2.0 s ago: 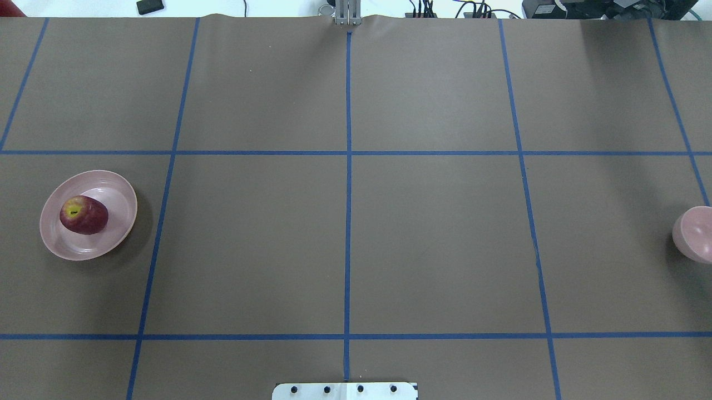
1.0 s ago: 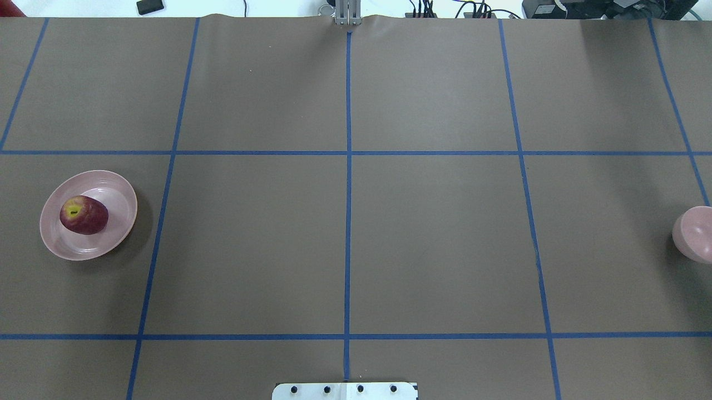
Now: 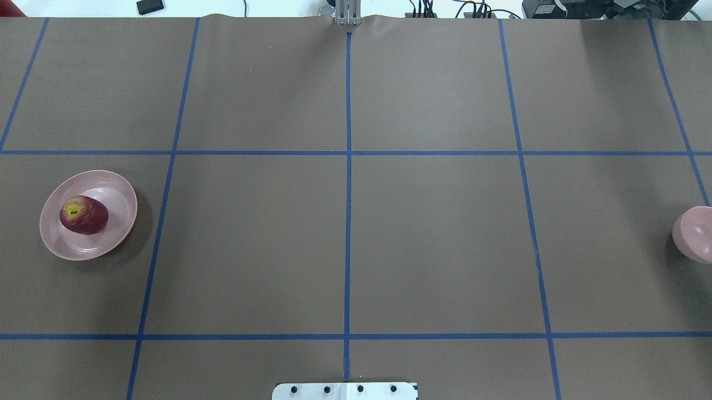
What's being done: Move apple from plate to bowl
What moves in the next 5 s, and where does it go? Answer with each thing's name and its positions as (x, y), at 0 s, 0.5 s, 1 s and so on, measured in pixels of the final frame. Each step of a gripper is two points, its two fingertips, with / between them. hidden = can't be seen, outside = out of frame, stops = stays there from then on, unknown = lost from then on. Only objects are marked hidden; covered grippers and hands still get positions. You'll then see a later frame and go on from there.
small pink bowl: (701, 234) (701, 234) (701, 234) (701, 234) (701, 234) (698, 233) (606, 204) (495, 170) (420, 164) (379, 184) (353, 192)
robot's left gripper: outside outside outside outside outside outside outside outside outside outside/(22, 177) (10, 219)/(56, 213)
robot's right gripper: outside outside outside outside outside outside (686, 200)/(687, 199) (547, 163)/(548, 163) (411, 180)/(413, 180) (382, 205)/(384, 205) (375, 203)/(376, 204)

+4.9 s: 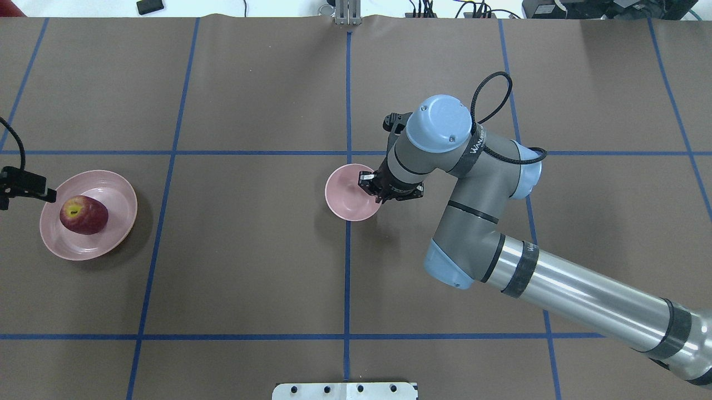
red apple: (83, 214) (83, 214) (83, 214) (83, 214) (83, 214) (91, 213) (118, 201) (239, 189) (334, 180) (356, 184) (346, 190)
robot's left gripper: (3, 212)/(49, 205) (29, 232)/(74, 228) (26, 241)/(74, 239) (44, 238)/(90, 234) (56, 233)/(101, 230) (65, 232)/(103, 229) (98, 217)/(136, 212) (220, 203)/(259, 195) (325, 196)/(361, 185) (336, 203)/(371, 194) (325, 209)/(360, 200)
robot's right gripper: (377, 204)/(379, 205) (372, 202)/(374, 202) (356, 189)/(381, 195) (357, 182)/(397, 192) (361, 183)/(400, 193) (365, 183)/(405, 193) (422, 175)/(463, 187) (515, 188)/(556, 194) (574, 190)/(616, 191) (580, 189)/(622, 190) (580, 189)/(622, 190)

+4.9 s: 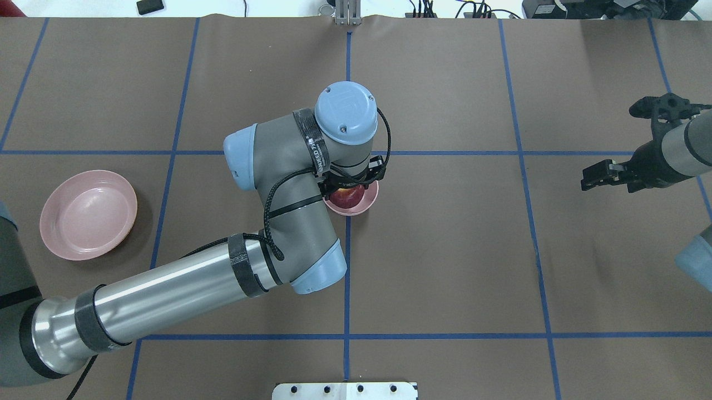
robot's left gripper: (326, 209)/(361, 200) (327, 209)/(361, 200) (329, 208)/(363, 200) (326, 202)/(365, 193) (302, 191)/(343, 180) (170, 210)/(221, 212) (38, 183)/(87, 201) outside/(22, 175) outside outside outside
robot's right gripper: (580, 189)/(622, 190) (580, 190)/(621, 191) (580, 190)/(620, 191) (579, 191)/(619, 192) (577, 191)/(617, 192) (596, 184)/(635, 186) (676, 159)/outside (704, 138)/outside (698, 122)/outside (694, 130)/outside (702, 136)/outside

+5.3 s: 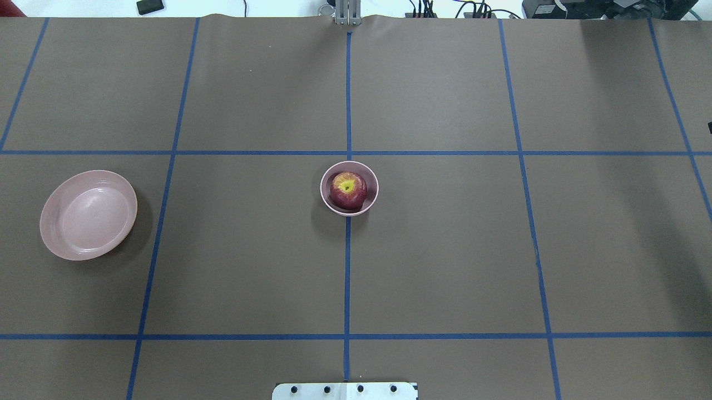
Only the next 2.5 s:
robot's right gripper: (703, 132)/outside (705, 126)/outside (704, 123)/outside (711, 128)/outside outside outside

